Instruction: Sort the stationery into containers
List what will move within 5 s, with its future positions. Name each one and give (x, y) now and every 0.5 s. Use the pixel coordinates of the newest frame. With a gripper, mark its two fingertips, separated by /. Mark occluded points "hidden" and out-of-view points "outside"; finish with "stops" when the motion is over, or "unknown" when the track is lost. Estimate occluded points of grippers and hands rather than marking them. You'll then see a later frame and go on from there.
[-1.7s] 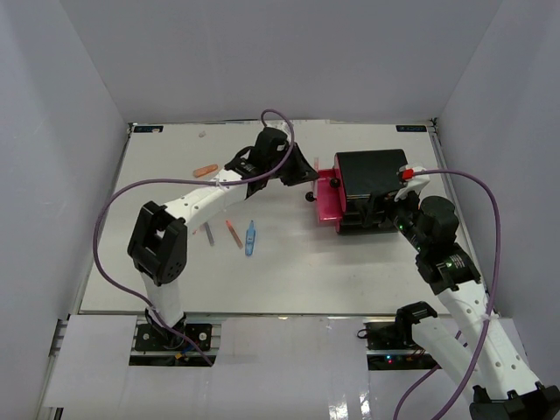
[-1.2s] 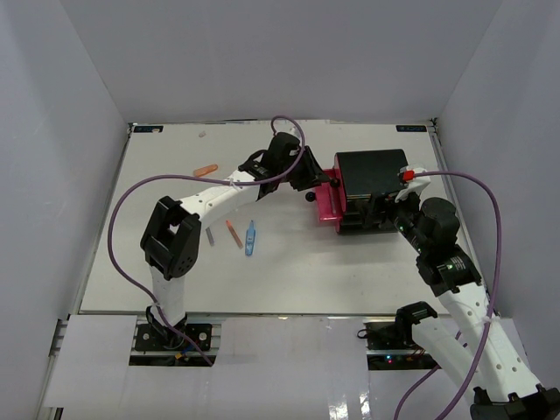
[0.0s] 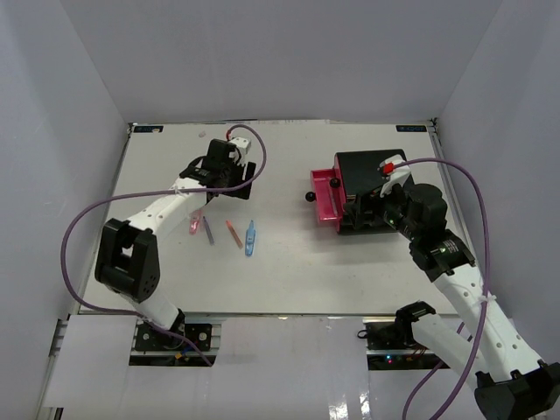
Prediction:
orange pen: (234, 234) (234, 234) (234, 234) (234, 234) (234, 234) (233, 234) (233, 234) (233, 218) (252, 184) (268, 176) (273, 183)
robot's left gripper: (226, 185)/(247, 191) (246, 175)/(258, 183) (247, 186)/(257, 193) (231, 182)/(248, 185) (218, 230)/(233, 223) (225, 236)/(236, 230) (228, 234)/(233, 232) (230, 217)/(232, 216) (257, 166)/(258, 166) (271, 176)/(272, 177) (274, 181)/(275, 182)
robot's right gripper: (344, 204)/(369, 192) (340, 207)/(365, 194) (341, 210)/(365, 197) (342, 211)/(366, 197) (343, 211)/(368, 197) (344, 214)/(368, 201) (345, 215)/(369, 201) (338, 216)/(360, 201) (295, 212)/(310, 193) (270, 207)/(283, 188) (261, 201)/(271, 185)

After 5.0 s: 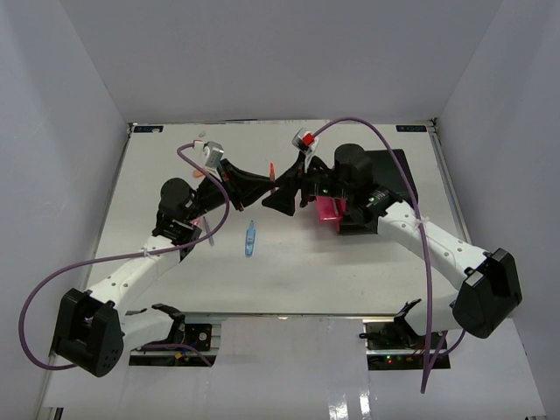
orange pen: (273, 183) (273, 184) (274, 185) (275, 186) (288, 189) (308, 195) (317, 205) (321, 211) (326, 214) (330, 216) (333, 217)
robot's left gripper: (274, 181)/(274, 182) (275, 181)/(275, 183) (275, 183)/(276, 184) (273, 183)/(275, 187) (253, 171)/(272, 185) (234, 178)/(257, 190) (239, 179)/(256, 191) (236, 189)/(257, 180) (239, 195)/(251, 181) (240, 196)/(248, 185) (241, 194)/(248, 185)
robot's right gripper: (262, 201)/(271, 184) (260, 203)/(266, 191) (261, 199)/(263, 195) (263, 200)/(264, 198) (275, 199)/(277, 198) (301, 207)/(302, 205) (307, 217)/(308, 215) (308, 221)/(310, 219) (315, 225)/(317, 223) (319, 226)/(321, 225) (322, 226)/(324, 225)

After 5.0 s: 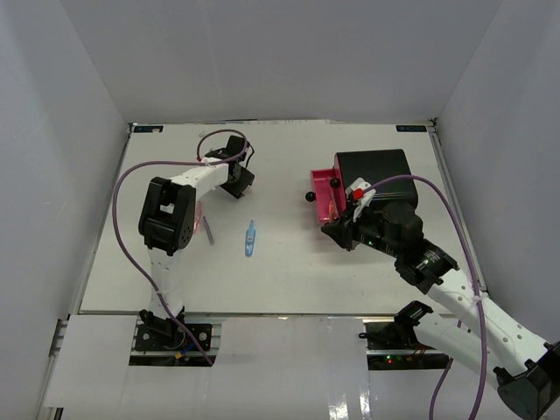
orange pen: (333, 217) (334, 216) (328, 216) (302, 211) (274, 205) (272, 200) stops
translucent pen cap: (246, 192) (246, 191) (245, 187) (245, 170) (259, 161) (263, 174) (261, 175) (261, 173) (262, 174) (265, 175) (266, 178)
robot's left gripper: (241, 194)/(248, 185) (242, 193)/(246, 189) (239, 194)/(241, 193) (244, 156)/(246, 156) (261, 161)/(262, 162) (263, 173)/(264, 175) (262, 173)/(262, 175) (262, 171)/(263, 173) (263, 172)/(264, 174) (265, 172)/(266, 174) (267, 176)/(268, 178)
robot's right gripper: (322, 227)/(323, 225) (323, 225)/(325, 223) (319, 230)/(321, 228) (289, 220)/(291, 218) (266, 217)/(267, 215) (263, 214)/(264, 212) (262, 212)/(263, 210) (261, 212)/(262, 210) (260, 213)/(261, 211) (260, 211)/(261, 209) (261, 208)/(262, 206)

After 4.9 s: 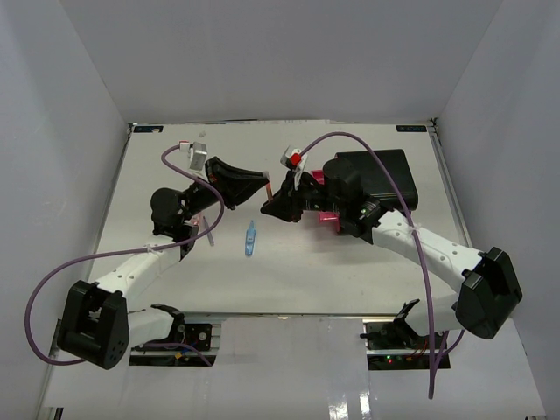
orange pen: (270, 196) (270, 198) (271, 200) (271, 197) (273, 193) (275, 188) (276, 185) (277, 181) (283, 174) (291, 164) (292, 172)
translucent pen cap: (266, 177) (266, 180) (265, 182) (264, 180) (266, 178) (267, 172) (268, 169) (271, 164) (279, 156) (290, 147) (290, 155)
robot's left gripper: (266, 176)/(267, 177) (268, 180)/(268, 181) (267, 185)/(267, 187) (267, 182)/(267, 184) (268, 179)/(269, 180) (270, 173)/(270, 174) (271, 173)/(272, 175) (273, 170)/(274, 172) (278, 167)/(280, 171) (275, 166)/(281, 177) (268, 144)/(277, 162)
robot's right gripper: (261, 208)/(262, 206) (262, 209)/(263, 207) (263, 213)/(264, 211) (265, 209)/(266, 207) (266, 205)/(267, 203) (268, 198)/(269, 196) (269, 198)/(270, 196) (270, 196)/(271, 194) (273, 189)/(274, 187) (279, 172)/(280, 169) (281, 182)/(283, 179)

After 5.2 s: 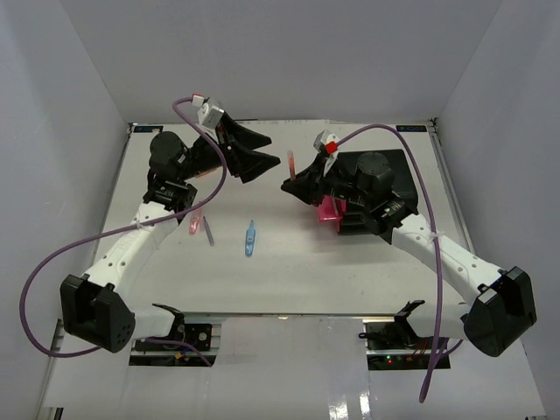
orange pen: (292, 175) (291, 175) (290, 176) (290, 176) (287, 176) (284, 178) (285, 178) (286, 173) (287, 167) (289, 162) (293, 168)
robot's left gripper: (271, 140)/(279, 158) (285, 140)/(293, 155) (289, 144)/(294, 154) (296, 152)/(297, 154) (291, 156)/(292, 158) (285, 156)/(286, 158) (288, 159)/(289, 161) (289, 153)/(291, 155) (289, 145)/(291, 147) (291, 148)/(293, 150) (296, 148)/(297, 150)
robot's right gripper: (282, 184)/(283, 182) (281, 186)/(282, 183) (279, 188)/(280, 186) (279, 188)/(280, 186) (276, 188)/(277, 186) (276, 187)/(277, 185) (277, 190)/(278, 188) (278, 183)/(279, 181) (277, 172)/(278, 169) (279, 166)/(280, 163) (280, 162)/(280, 159)

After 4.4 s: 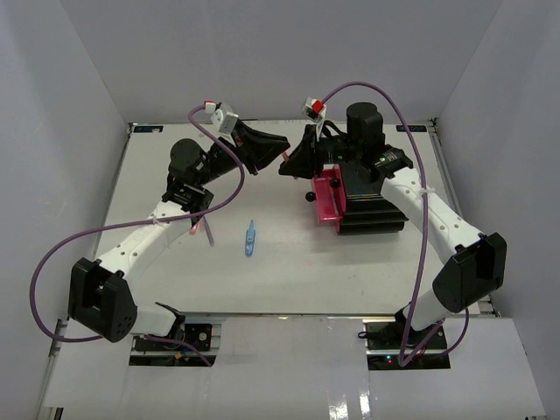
orange pen: (289, 162) (293, 167) (297, 172) (297, 178) (296, 185) (296, 192) (299, 189) (311, 186) (323, 189) (327, 194) (328, 197)
translucent pen cap: hidden hidden hidden hidden hidden hidden (296, 173) (308, 172) (319, 176) (324, 181) (325, 186)
robot's left gripper: (291, 148)/(292, 150) (295, 148)/(296, 150) (302, 154)/(303, 156) (301, 161)/(302, 163) (299, 163)/(300, 165) (302, 171)/(302, 172) (302, 165)/(303, 166) (313, 165)/(314, 164) (324, 169)/(325, 168) (325, 172)/(328, 171) (321, 176)/(329, 174)
robot's right gripper: (279, 166)/(280, 163) (279, 162)/(280, 159) (285, 169)/(286, 167) (289, 169)/(291, 164) (289, 179)/(296, 164) (292, 174)/(299, 159) (308, 175)/(327, 154) (329, 183)/(353, 164) (334, 192)/(358, 174) (338, 193)/(363, 175) (339, 198)/(364, 180)

